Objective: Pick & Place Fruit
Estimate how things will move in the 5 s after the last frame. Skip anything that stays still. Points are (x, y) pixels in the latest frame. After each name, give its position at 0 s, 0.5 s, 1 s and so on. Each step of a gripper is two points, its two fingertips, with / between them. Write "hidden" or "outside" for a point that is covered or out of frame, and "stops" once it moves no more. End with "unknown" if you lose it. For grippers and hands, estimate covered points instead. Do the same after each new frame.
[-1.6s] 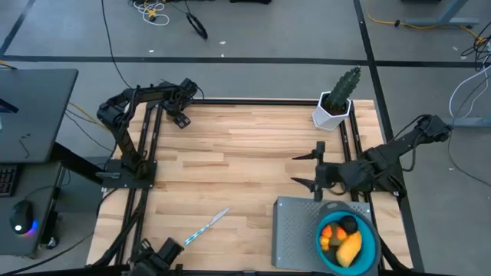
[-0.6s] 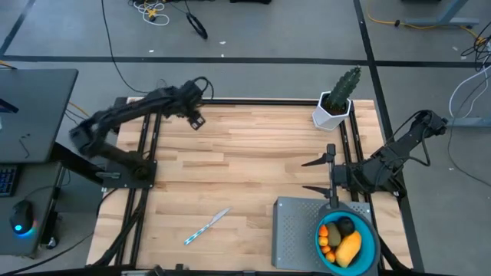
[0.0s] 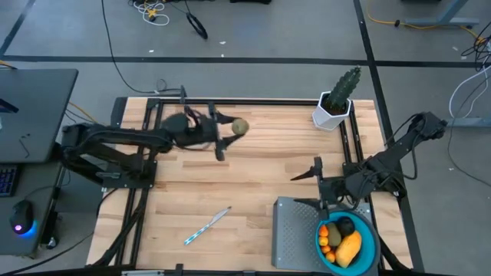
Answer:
green-brown kiwi: (240, 126) (259, 150) (277, 173) (276, 176) (277, 174) (276, 175) (277, 176) (278, 177) (302, 202) (325, 226) (337, 245)
robot's left gripper: (241, 121)/(244, 134) (272, 154)/(274, 165) (280, 167)/(281, 178) (279, 171)/(280, 180) (279, 172)/(280, 180) (279, 172)/(280, 180) (279, 171)/(280, 179) (277, 168)/(279, 178) (267, 162)/(274, 174) (265, 155)/(273, 168) (265, 153)/(274, 167)
robot's right gripper: (294, 199)/(291, 180) (288, 186)/(290, 167) (286, 184)/(289, 164) (281, 184)/(283, 161) (271, 186)/(272, 161) (272, 186)/(272, 163) (272, 186)/(272, 164) (274, 188)/(274, 166) (290, 199)/(287, 177) (336, 245)/(318, 227) (349, 254)/(327, 235)

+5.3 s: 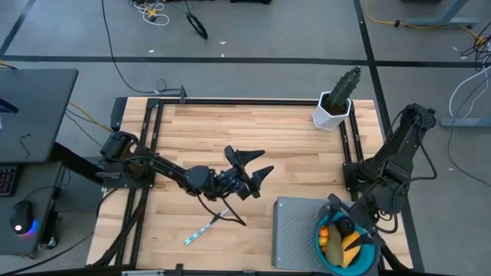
robot's left gripper: (265, 152)/(273, 166) (245, 155)/(254, 168) (250, 191)/(253, 207) (210, 204)/(217, 217) (218, 189)/(227, 201) (255, 164)/(261, 178) (274, 170)/(276, 185) (278, 184)/(277, 201) (277, 184)/(276, 201) (258, 179)/(259, 195) (203, 198)/(210, 209)
robot's right gripper: (345, 252)/(323, 231) (324, 233)/(312, 207) (315, 213)/(311, 186) (313, 198)/(315, 171) (313, 198)/(315, 172) (313, 200)/(314, 174) stops

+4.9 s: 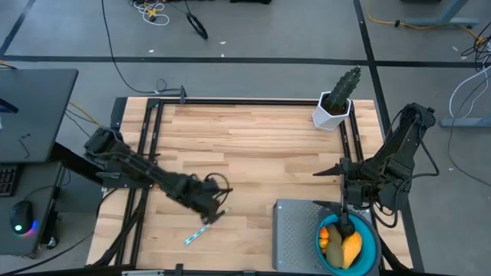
knife with blue handle: (207, 226) (207, 226) (207, 226) (207, 226) (207, 224) (207, 221) (221, 210) (237, 201) (258, 202) (277, 213) (280, 223)
robot's left gripper: (208, 194)/(214, 207) (197, 216)/(204, 225) (204, 219)/(211, 228) (202, 222)/(210, 231) (203, 222)/(206, 225) (204, 223)/(205, 224) (217, 213)/(217, 215) (234, 200)/(235, 202) (260, 196)/(259, 198) (278, 211)/(277, 211) (282, 217)/(281, 218)
robot's right gripper: (313, 201)/(313, 176) (312, 200)/(313, 175) (312, 200)/(313, 175) (309, 195)/(311, 170) (306, 192)/(307, 168) (306, 192)/(307, 168) (306, 192)/(308, 168) (313, 203)/(312, 177) stops

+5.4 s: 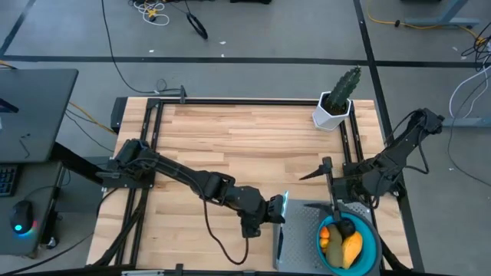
knife with blue handle: (282, 227) (283, 228) (290, 221) (296, 210) (299, 190) (304, 190) (306, 196) (304, 193) (301, 190) (297, 201) (293, 220)
robot's left gripper: (284, 222)/(283, 222) (285, 223)/(284, 223) (288, 222)/(287, 223) (294, 212)/(294, 215) (299, 194)/(299, 197) (303, 191)/(303, 193) (301, 193)/(301, 196) (300, 193)/(301, 195) (295, 184)/(296, 192) (274, 170)/(282, 187) (264, 156)/(273, 170)
robot's right gripper: (304, 206)/(300, 181) (303, 201)/(301, 177) (307, 201)/(307, 177) (322, 197)/(327, 173) (314, 203)/(314, 179) (297, 201)/(296, 178) (295, 195)/(295, 180) (295, 190)/(295, 187) (295, 188)/(295, 187) (300, 193)/(299, 192) (293, 212)/(292, 211)

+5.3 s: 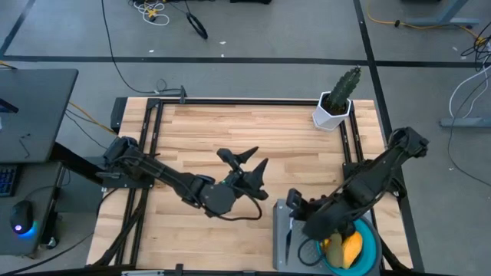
robot's left gripper: (258, 147)/(267, 158) (248, 142)/(257, 152) (248, 142)/(257, 152) (251, 144)/(259, 155) (252, 145)/(260, 156) (252, 145)/(260, 156) (252, 145)/(260, 156) (253, 146)/(261, 157) (252, 145)/(260, 155) (245, 141)/(254, 150) (244, 135)/(252, 144)
robot's right gripper: (292, 217)/(291, 216) (296, 218)/(295, 218) (298, 218)/(297, 218) (299, 218)/(296, 218) (299, 217)/(297, 217) (300, 216)/(293, 215) (298, 219)/(291, 218) (295, 231)/(290, 229) (275, 219)/(274, 209) (277, 214)/(276, 211) (279, 210)/(278, 208)

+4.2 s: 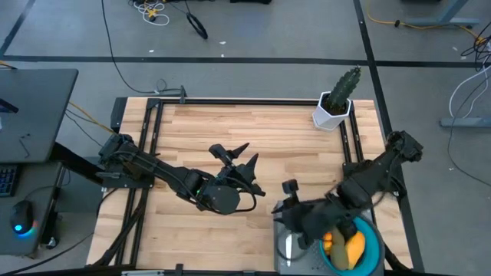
green-brown kiwi: (339, 257) (339, 257) (339, 257) (339, 257) (341, 258) (340, 258) (340, 258) (342, 258) (345, 259) (349, 260) (352, 259)
knife with blue handle: (290, 231) (290, 231) (290, 231) (290, 231) (292, 232) (292, 233) (294, 234) (296, 236) (298, 237) (304, 238) (309, 240)
robot's left gripper: (249, 144)/(258, 154) (245, 139)/(254, 149) (244, 132)/(253, 141) (248, 128)/(256, 137) (250, 129)/(258, 138) (250, 129)/(258, 138) (254, 131)/(262, 141) stops
robot's right gripper: (274, 219)/(272, 212) (276, 214)/(276, 212) (280, 209)/(280, 207) (287, 208)/(287, 206) (291, 211)/(291, 209) (289, 218)/(289, 215) (287, 230)/(286, 228) (291, 233)/(290, 230) (299, 236)/(298, 234) (301, 237)/(300, 235) (307, 239)/(306, 237)

